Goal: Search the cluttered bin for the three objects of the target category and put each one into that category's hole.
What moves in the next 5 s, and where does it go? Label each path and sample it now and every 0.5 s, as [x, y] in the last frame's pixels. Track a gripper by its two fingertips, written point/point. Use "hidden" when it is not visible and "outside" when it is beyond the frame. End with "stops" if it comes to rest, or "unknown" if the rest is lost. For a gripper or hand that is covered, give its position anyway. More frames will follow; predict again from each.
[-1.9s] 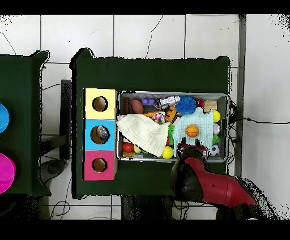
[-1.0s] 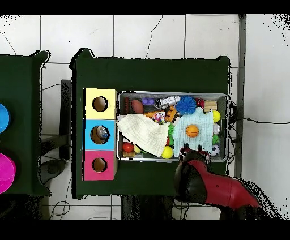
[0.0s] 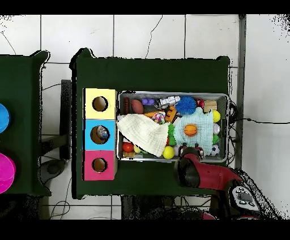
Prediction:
light blue cloth: [193, 131] [196, 130] [197, 129] [196, 129] [194, 129] [190, 126] [187, 123] [185, 122] [181, 123] [167, 129] [159, 130]
cream cloth: [145, 133] [145, 133] [145, 133] [145, 133] [145, 133] [143, 133] [142, 133] [141, 133] [139, 133] [135, 132] [133, 133]
small orange basketball: [191, 130] [193, 130] [193, 131] [192, 131] [189, 129] [183, 122] [173, 115] [169, 112] stops
gripper: [189, 143]/[197, 143] [193, 138]/[199, 138] [199, 140]/[199, 140] [196, 140]/[196, 140] [192, 139]/[192, 139] [179, 134]/[179, 134] [175, 125]/[175, 125] [174, 121]/[174, 121] [165, 127]/[165, 127] [149, 133]/[149, 133] [141, 135]/[141, 135]

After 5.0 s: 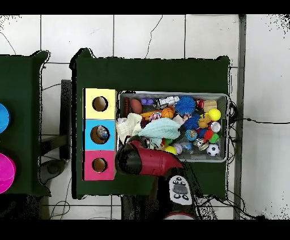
gripper: [141, 135]/[141, 135] [145, 135]/[148, 135] [146, 134]/[154, 135] [149, 134]/[158, 135] [160, 133]/[169, 135] [181, 140]/[191, 141] [188, 150]/[197, 151] [186, 156]/[194, 156] [186, 153]/[194, 153] [192, 147]/[200, 147] [193, 146]/[201, 147]

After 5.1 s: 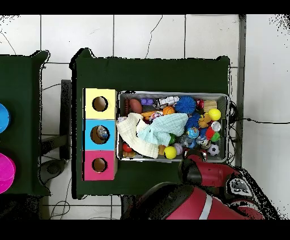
crushed plastic bottle with blue label: [190, 144] [189, 144] [186, 145] [185, 145] [185, 145] [185, 145] [184, 144] [185, 142] [184, 140] [184, 138] [183, 137]
gripper: [193, 146]/[201, 147] [192, 148]/[200, 148] [189, 150]/[198, 150] [188, 149]/[196, 149] [187, 148]/[195, 148] [186, 148]/[195, 148] [182, 145]/[190, 143] [178, 139]/[186, 136] [174, 132]/[181, 129] stops

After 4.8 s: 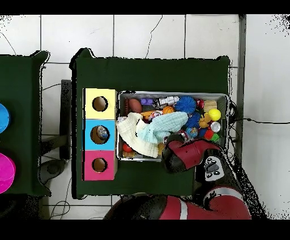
crushed plastic bottle with blue label: [184, 137] [183, 138] [185, 137] [185, 134] [186, 137] [182, 140] hidden hidden hidden [122, 125] [103, 125]
gripper: [175, 130]/[180, 128] [176, 131]/[180, 129] [176, 132]/[177, 132] [179, 127]/[179, 127] [182, 128]/[183, 128] [185, 133]/[186, 133] [180, 128]/[180, 128] [169, 118]/[169, 118] [151, 117]/[151, 117] [126, 118]/[126, 118] [106, 116]/[106, 116]

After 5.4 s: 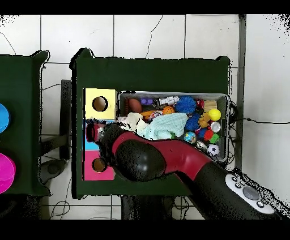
crushed plastic bottle with blue label: [94, 126] [81, 130] [69, 136] [71, 139] [74, 142] [75, 144] [73, 143] [73, 139] [74, 139] [76, 140] [77, 141]
gripper: [95, 119]/[96, 119] [83, 123]/[83, 123] [77, 129]/[77, 129] [79, 132]/[79, 132] [81, 136]/[81, 136] [81, 137]/[81, 137] [79, 137]/[80, 137] [80, 134]/[80, 134] [81, 134]/[81, 134] [82, 135]/[82, 135] [83, 136]/[83, 136]

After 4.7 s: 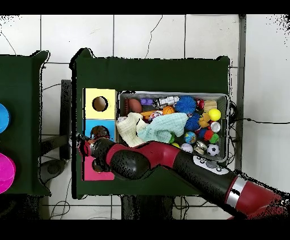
crushed plastic bottle with blue label: [77, 141] [77, 141] [83, 136] [83, 136] [83, 136] [95, 134] [99, 133] stops
gripper: [83, 135]/[83, 135] [83, 136]/[83, 136] [84, 131]/[85, 131] [85, 131]/[85, 130] [85, 130]/[85, 130] [83, 132]/[91, 129] [84, 132]/[92, 129] [86, 131]/[94, 128] [98, 129]/[106, 127] [107, 128]/[116, 125] [115, 129]/[124, 127]

